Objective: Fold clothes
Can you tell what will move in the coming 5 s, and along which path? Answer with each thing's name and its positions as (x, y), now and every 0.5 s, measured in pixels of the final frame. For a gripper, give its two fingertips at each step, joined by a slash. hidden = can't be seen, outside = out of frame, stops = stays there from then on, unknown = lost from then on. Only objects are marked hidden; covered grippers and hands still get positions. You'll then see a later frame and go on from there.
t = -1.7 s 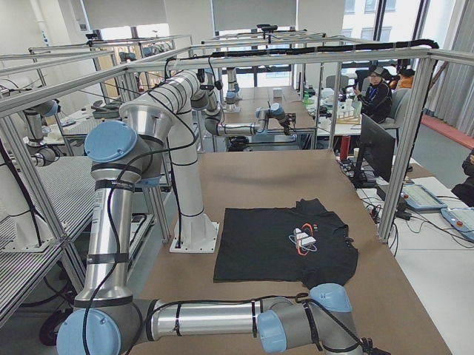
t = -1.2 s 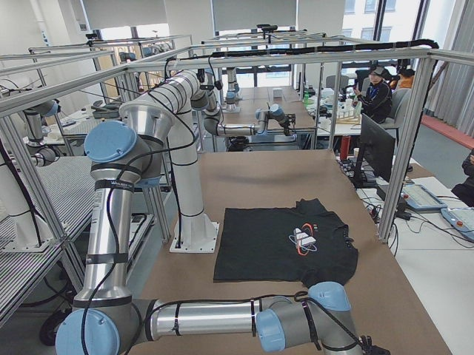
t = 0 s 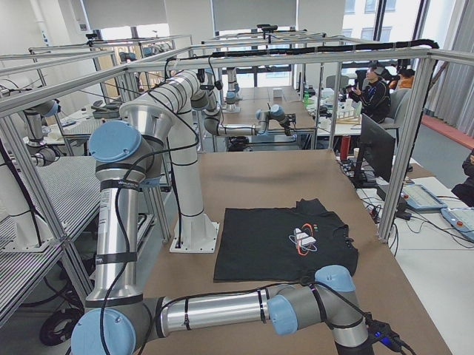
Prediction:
left gripper: (287, 136)/(290, 135) (291, 139)/(293, 138) (295, 142)/(298, 142) (304, 153)/(307, 153) (313, 164)/(316, 163) (318, 170)/(321, 169) (322, 173)/(325, 172) (325, 176)/(328, 176) (327, 178)/(330, 177) stops
right gripper: outside outside outside outside (376, 342)/(384, 337) (367, 335)/(376, 331) (356, 325)/(364, 322) (345, 316)/(352, 314) (338, 313)/(344, 311) (333, 311)/(339, 309) (333, 301)/(337, 299)

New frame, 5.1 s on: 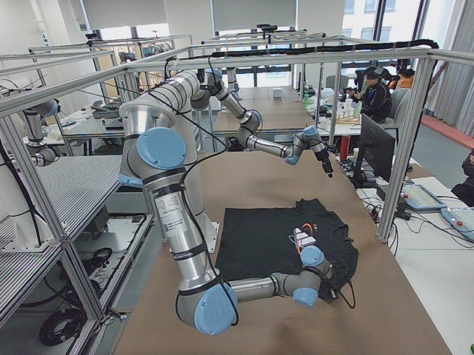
left gripper: (330, 177)/(333, 177) (330, 178)/(333, 177) (332, 179)/(335, 178) (333, 179)/(336, 179) (334, 180)/(337, 179) (334, 180)/(337, 179) (331, 182)/(334, 181) (325, 188)/(328, 187) (319, 195)/(322, 193) (315, 201)/(318, 199) (315, 205)/(318, 203)
right gripper: (333, 299)/(336, 297) (331, 275)/(334, 273) (329, 256)/(332, 255) (328, 249)/(331, 247) (330, 247)/(333, 245) (333, 247)/(337, 245) (344, 255)/(349, 253) (345, 258)/(350, 256) (346, 261)/(352, 258) (347, 263)/(353, 261) (348, 265)/(353, 263)

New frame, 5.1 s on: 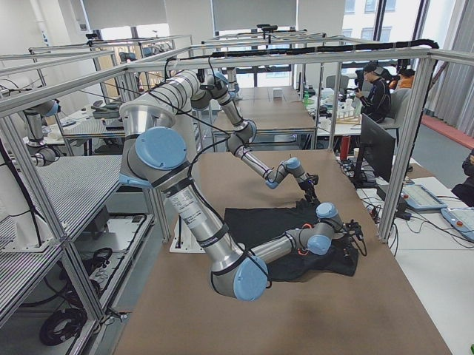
left gripper: (315, 206)/(318, 204) (315, 204)/(318, 203) (316, 202)/(318, 201) (317, 201)/(319, 200) (319, 203)/(322, 202) (323, 208)/(325, 208) (327, 212)/(329, 211) stops
right gripper: (348, 266)/(353, 263) (348, 267)/(353, 265) (347, 269)/(353, 267) (347, 270)/(353, 268) (347, 271)/(353, 269) (347, 273)/(353, 270) (347, 274)/(353, 271) (347, 274)/(353, 271) (347, 275)/(353, 272) (347, 276)/(353, 274) (348, 278)/(354, 276)

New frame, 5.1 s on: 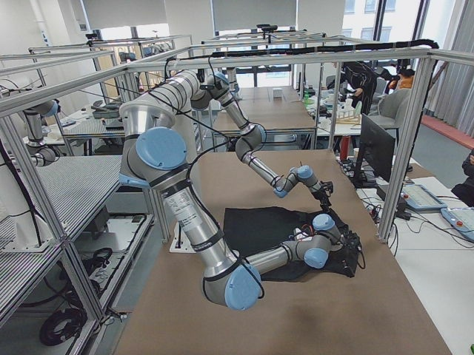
black printed T-shirt: (284, 243) (290, 240) (295, 236) stops
left gripper: (328, 213)/(330, 212) (330, 207)/(332, 206) (332, 201)/(334, 200) (335, 203)/(338, 202) (332, 205)/(336, 204) (324, 206)/(327, 205) (317, 207)/(321, 206) (315, 208)/(319, 207) (315, 209)/(318, 207) (320, 206)/(323, 205) (316, 210)/(319, 209)

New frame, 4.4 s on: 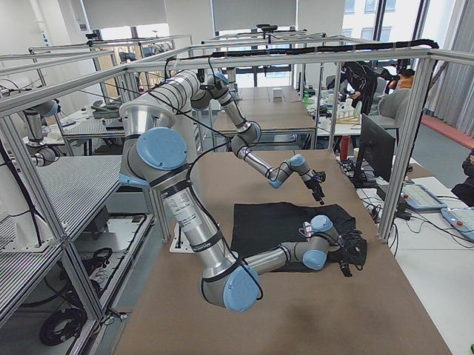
left gripper: (321, 205)/(324, 204) (317, 209)/(320, 208) (313, 214)/(316, 213) (310, 213)/(313, 212) (308, 205)/(311, 204) (307, 197)/(310, 196) (296, 191)/(300, 190) (279, 187)/(283, 186) (261, 190)/(265, 189) stops
right gripper: (346, 277)/(352, 276) (346, 278)/(352, 277) (346, 280)/(352, 278) (340, 279)/(346, 278) (326, 276)/(332, 275) (312, 273)/(317, 272) (290, 274)/(295, 273) (262, 278)/(268, 277) (234, 277)/(239, 276) stops

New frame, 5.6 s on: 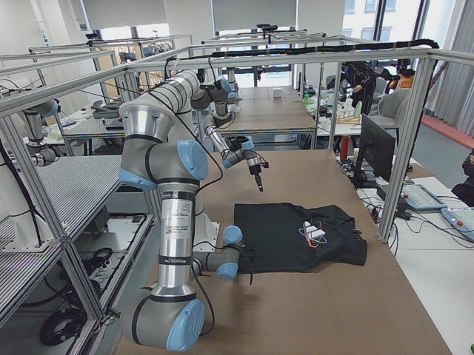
left gripper: (260, 192)/(263, 191) (261, 193)/(264, 192) (262, 194)/(265, 193) (262, 194)/(265, 194) (262, 195)/(265, 194) (262, 195)/(265, 195) (262, 196)/(265, 195) (255, 198)/(258, 198) (246, 201)/(250, 200) (242, 204)/(246, 203) (238, 206)/(242, 206)

